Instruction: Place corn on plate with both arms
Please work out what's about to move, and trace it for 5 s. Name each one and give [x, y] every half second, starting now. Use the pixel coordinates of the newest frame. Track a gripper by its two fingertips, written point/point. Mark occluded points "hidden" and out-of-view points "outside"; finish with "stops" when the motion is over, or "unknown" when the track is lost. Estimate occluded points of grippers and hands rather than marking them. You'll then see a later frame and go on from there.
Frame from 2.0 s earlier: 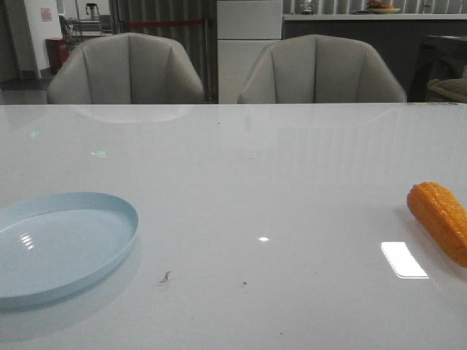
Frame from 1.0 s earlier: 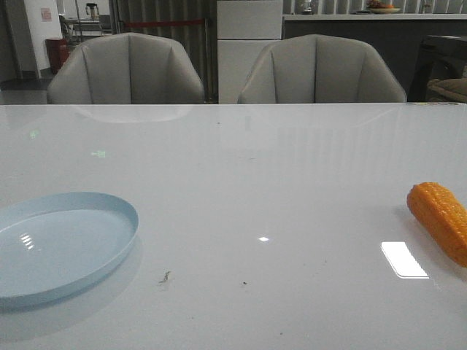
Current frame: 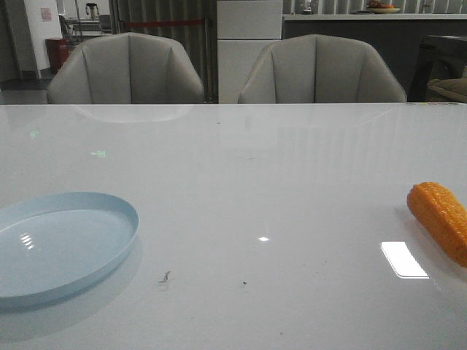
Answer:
light blue plate: [42, 249] [42, 249] [42, 249] [42, 249] [42, 249] [42, 249] [42, 249] [42, 249] [47, 240] [83, 201] [158, 177]
robot's left gripper: outside outside outside outside outside outside outside outside outside [7, 207]/[16, 206] [89, 138]/[97, 136]

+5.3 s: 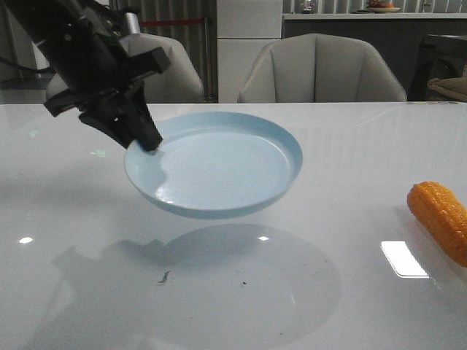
light blue plate: [214, 165] [223, 217] [226, 240] stops
orange corn cob: [447, 224] [447, 224] [447, 224] [447, 224] [447, 224] [447, 224] [447, 224] [447, 224] [446, 224] [444, 208] [406, 130]
robot's left gripper: [147, 160]/[155, 158] [163, 213]/[171, 211] [154, 219]/[178, 214] [155, 101]/[177, 98] outside outside outside stops
robot's right gripper: outside outside outside outside outside outside outside [430, 204]/outside [422, 225]/outside [426, 222]/outside [394, 127]/[427, 124]

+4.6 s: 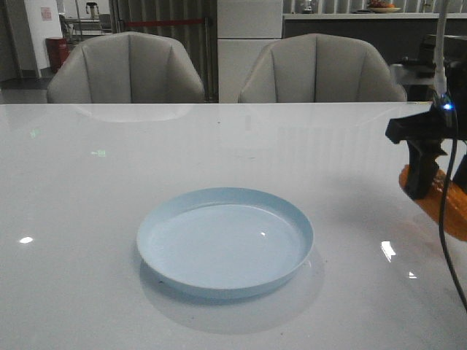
orange corn cob: [443, 203] [395, 112] [312, 167] [258, 203] [246, 212] [234, 221] [228, 226] stops
robot's right gripper: [422, 206]/[463, 206] [370, 112]/[402, 109] [253, 140]/[278, 132] [221, 223]/[247, 213] [205, 223]/[239, 212] [214, 231]/[249, 221] [211, 124]/[248, 127] outside outside outside outside

